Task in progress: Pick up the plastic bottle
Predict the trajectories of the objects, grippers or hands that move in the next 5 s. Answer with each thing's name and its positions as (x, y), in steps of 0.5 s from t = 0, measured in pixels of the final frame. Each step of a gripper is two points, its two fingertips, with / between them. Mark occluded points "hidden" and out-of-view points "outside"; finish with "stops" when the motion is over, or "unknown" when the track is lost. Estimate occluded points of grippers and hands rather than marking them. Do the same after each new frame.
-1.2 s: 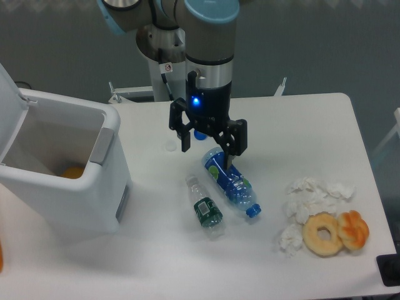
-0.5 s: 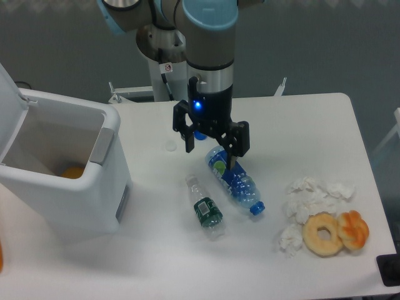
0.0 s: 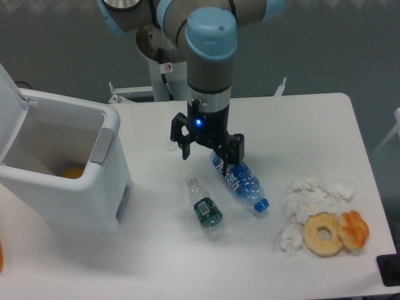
gripper: (223, 171)/(187, 156) (222, 180)/(185, 173) (228, 198)/(192, 199) (231, 211)/(195, 213) (232, 218)/(197, 219) (233, 218)/(199, 220) (231, 221)/(198, 223) (228, 226)/(195, 229) (226, 224)/(193, 227) (227, 223)/(198, 226) (225, 224)/(200, 226)

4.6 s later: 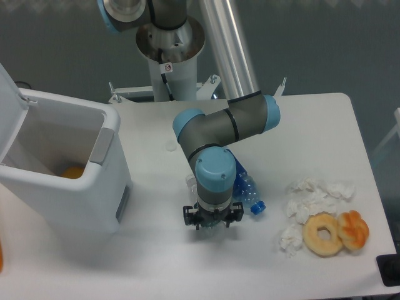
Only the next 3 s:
clear plastic bottle with green label: (204, 207) (208, 206) (210, 204) (218, 199) (226, 194) (234, 189) (238, 180)
gripper: (227, 224)/(199, 226) (224, 224)/(200, 226) (221, 225)/(198, 226) (221, 227)/(197, 228) (223, 229)/(197, 228) (237, 215)/(213, 205) (236, 206)/(215, 191)

